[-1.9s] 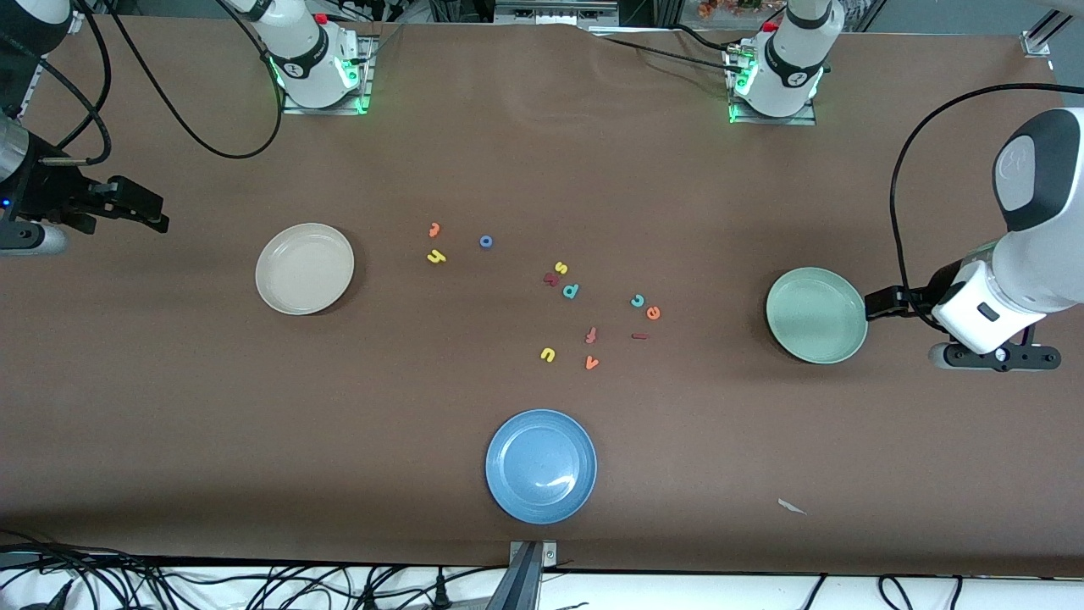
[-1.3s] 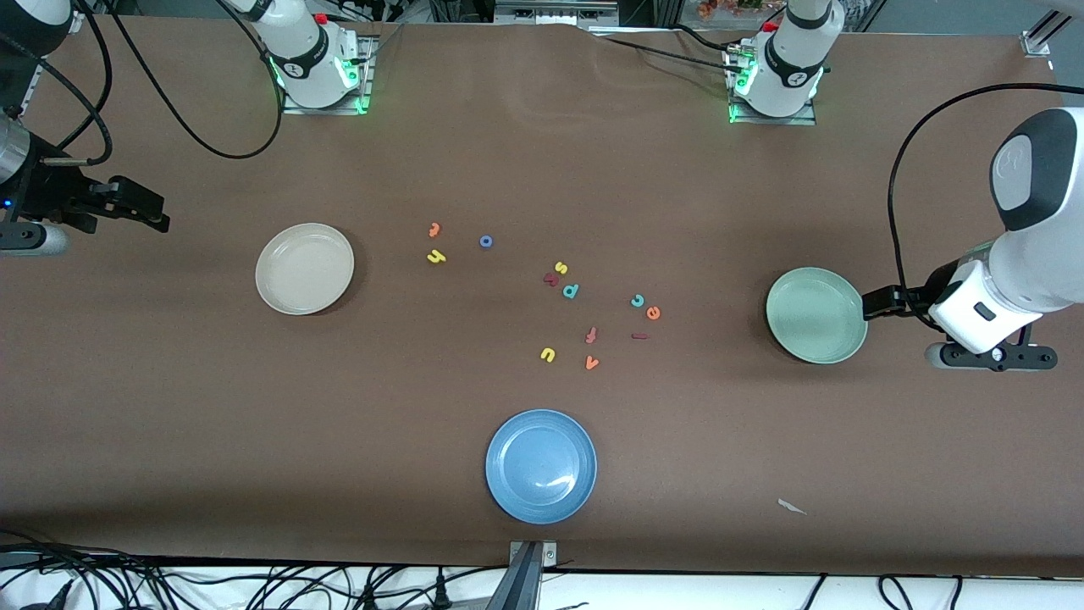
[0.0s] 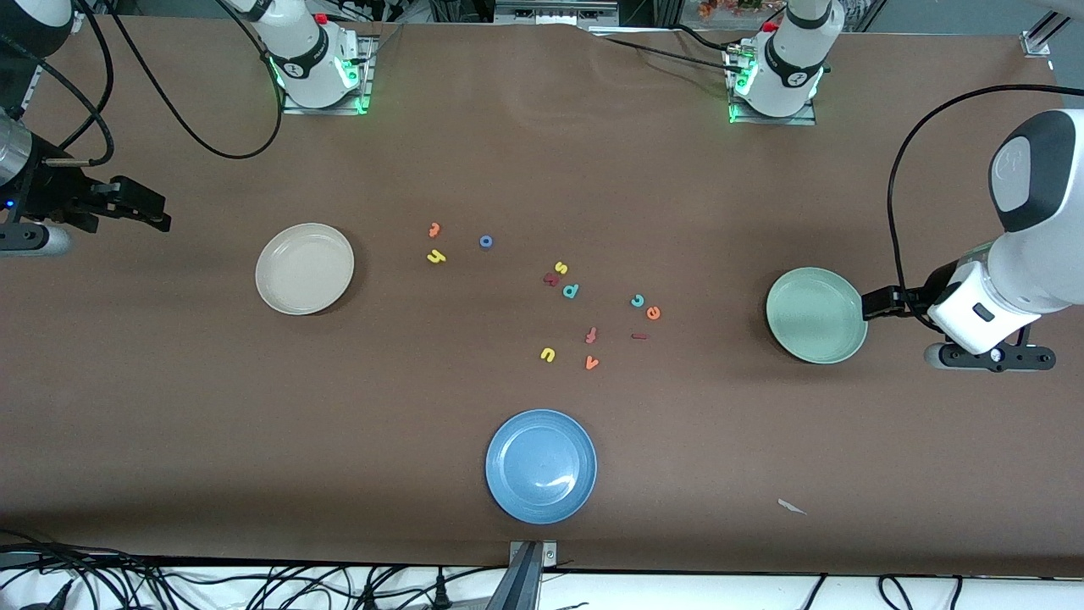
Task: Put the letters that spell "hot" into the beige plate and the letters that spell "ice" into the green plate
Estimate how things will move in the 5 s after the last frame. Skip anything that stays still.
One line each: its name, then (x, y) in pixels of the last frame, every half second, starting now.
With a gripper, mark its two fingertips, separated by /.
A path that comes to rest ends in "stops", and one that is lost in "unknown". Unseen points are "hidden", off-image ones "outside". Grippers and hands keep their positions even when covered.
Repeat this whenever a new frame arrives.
robot's left gripper: (867, 314)/(928, 315) (866, 314)/(927, 316) (854, 313)/(914, 316) (841, 313)/(901, 315) (754, 325)/(809, 315) (666, 335)/(710, 315) (646, 336)/(685, 315) (637, 331)/(675, 311) (635, 317)/(671, 304) (641, 315)/(664, 307) (646, 313)/(658, 309)
robot's right gripper: (99, 226)/(165, 225) (99, 226)/(165, 225) (99, 226)/(166, 225) (99, 226)/(166, 225) (100, 226)/(166, 225) (100, 226)/(167, 225) (109, 227)/(175, 225) (171, 241)/(234, 235) (248, 259)/(309, 254) (329, 279)/(383, 271) (361, 280)/(411, 271)

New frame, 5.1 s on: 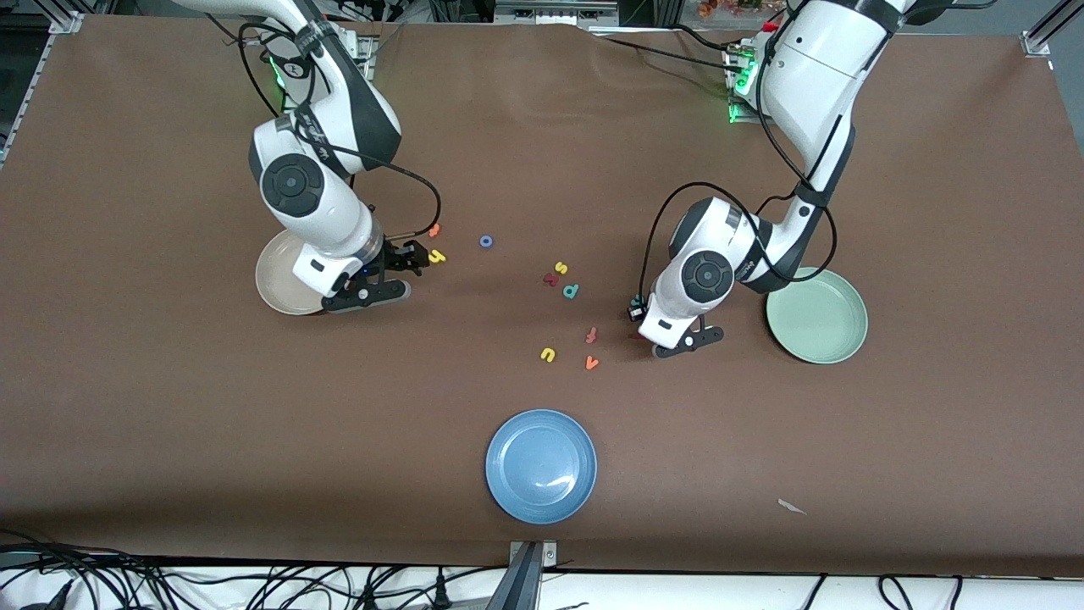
robot's left gripper: (646, 313)/(658, 309) (669, 315)/(682, 311) (767, 312)/(781, 311) (829, 307)/(843, 307) (824, 315)/(853, 317) (738, 304)/(786, 300) (633, 313)/(674, 295) (622, 324)/(651, 294) (626, 313)/(648, 290) (623, 303)/(642, 286) (627, 298)/(641, 286)
robot's right gripper: (367, 282)/(416, 272) (389, 281)/(435, 270) (404, 270)/(446, 258) (406, 270)/(448, 259) (417, 264)/(457, 253) (419, 263)/(453, 252) (428, 262)/(447, 256) (430, 263)/(441, 259) (344, 272)/(356, 267) (276, 279)/(301, 266) (298, 272)/(340, 256)

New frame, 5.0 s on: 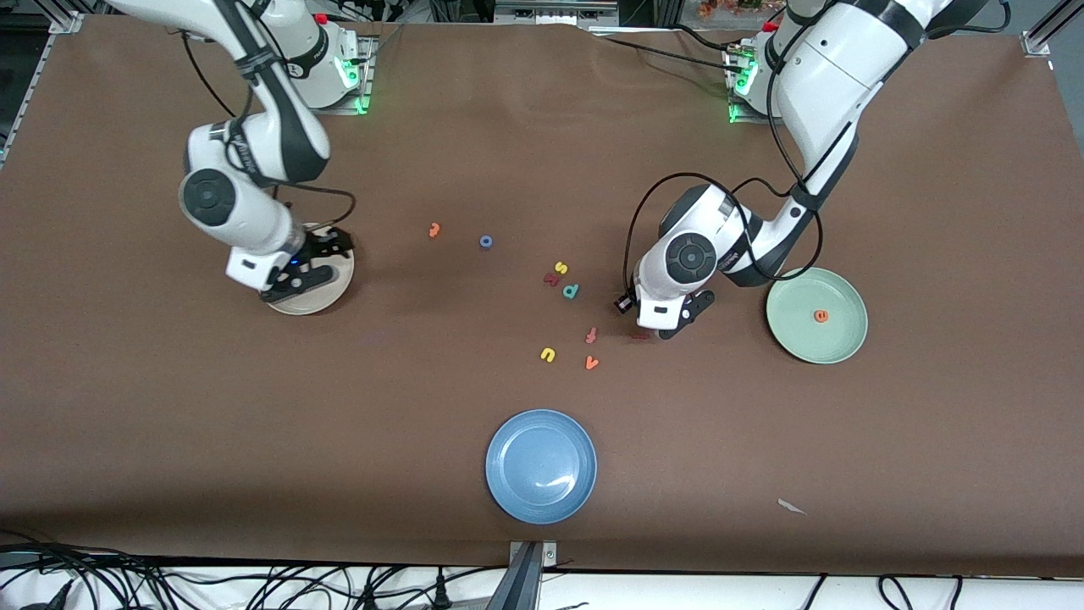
orange letter t: (434, 229) (434, 229) hidden hidden hidden hidden hidden hidden hidden (317, 278) hidden
robot's left gripper: (627, 298)/(641, 287) (634, 302)/(649, 290) (634, 302)/(650, 290) (637, 300)/(647, 293) (637, 301)/(647, 293) (686, 292)/(698, 285) (804, 301)/(819, 298) (802, 305)/(829, 300) (751, 324)/(795, 303) (677, 338)/(706, 300) (644, 351)/(663, 311)
robot's right gripper: (300, 271)/(343, 255) (376, 249)/(421, 245) (404, 245)/(446, 245) (415, 234)/(454, 233) (422, 230)/(451, 230) (427, 230)/(447, 229) (433, 230)/(441, 229) (399, 241)/(407, 240) (316, 266)/(325, 263) (297, 268)/(325, 259) (330, 264)/(366, 254)

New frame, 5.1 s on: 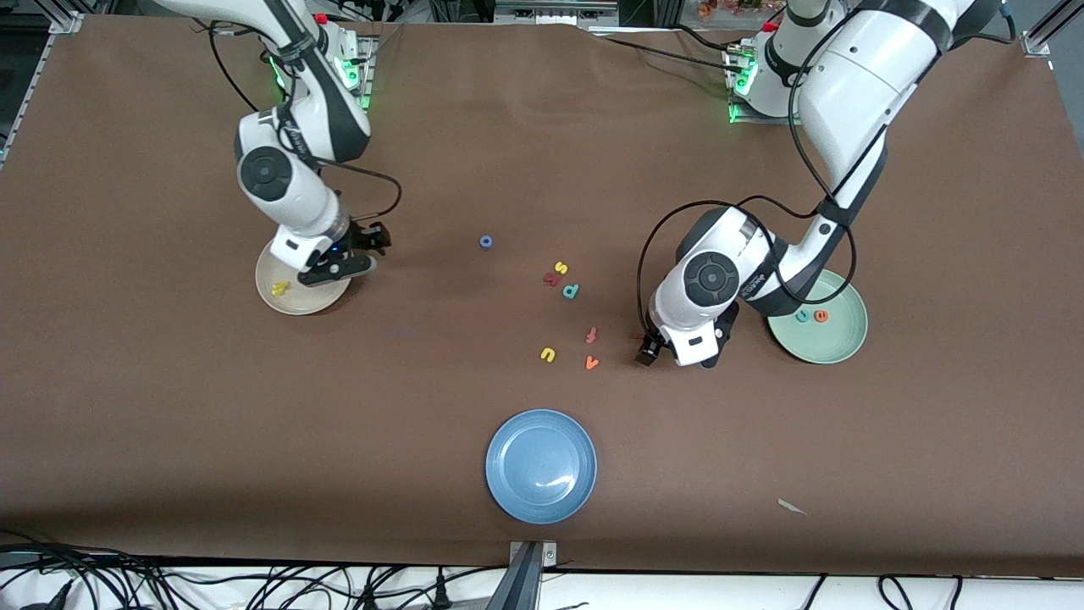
blue letter o: (486, 242) (486, 242) hidden hidden hidden hidden hidden hidden hidden hidden (330, 247)
robot's left gripper: (643, 351)/(661, 311) (639, 355)/(656, 316) (634, 356)/(649, 318) (632, 351)/(640, 331) (638, 347)/(640, 342) (682, 338)/(686, 334) (764, 311)/(769, 309) (804, 300)/(809, 298) (802, 305)/(832, 299) (825, 307)/(880, 296) (871, 297)/(933, 287)
robot's right gripper: (342, 262)/(378, 252) (417, 254)/(456, 251) (459, 248)/(496, 246) (470, 243)/(505, 240) (474, 247)/(502, 245) (485, 247)/(498, 246) (474, 250)/(487, 249) (374, 263)/(388, 260) (304, 256)/(318, 252) (300, 245)/(320, 240) (283, 251)/(327, 241)

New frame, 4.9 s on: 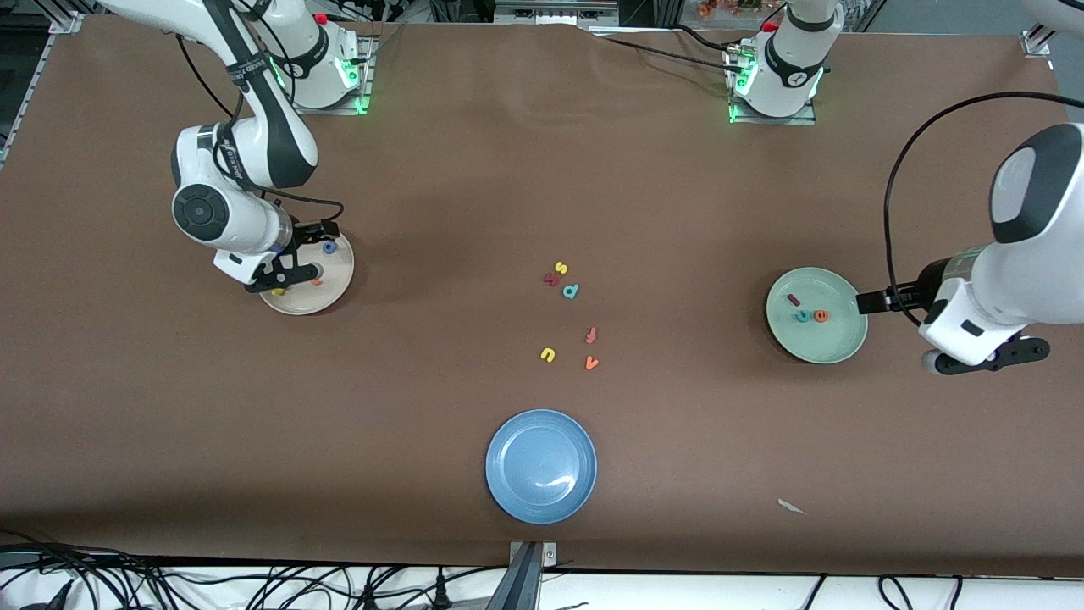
robot's left gripper: (863, 302)/(924, 291) (875, 290)/(940, 286) (880, 298)/(946, 300) (889, 302)/(957, 304) (892, 308)/(961, 309) (892, 308)/(960, 309) (885, 306)/(951, 307) stops
robot's right gripper: (287, 248)/(328, 238) (253, 259)/(303, 248) (192, 270)/(253, 259) (128, 244)/(195, 237) (109, 214)/(178, 207) (111, 218)/(179, 212) (111, 222)/(179, 216) stops

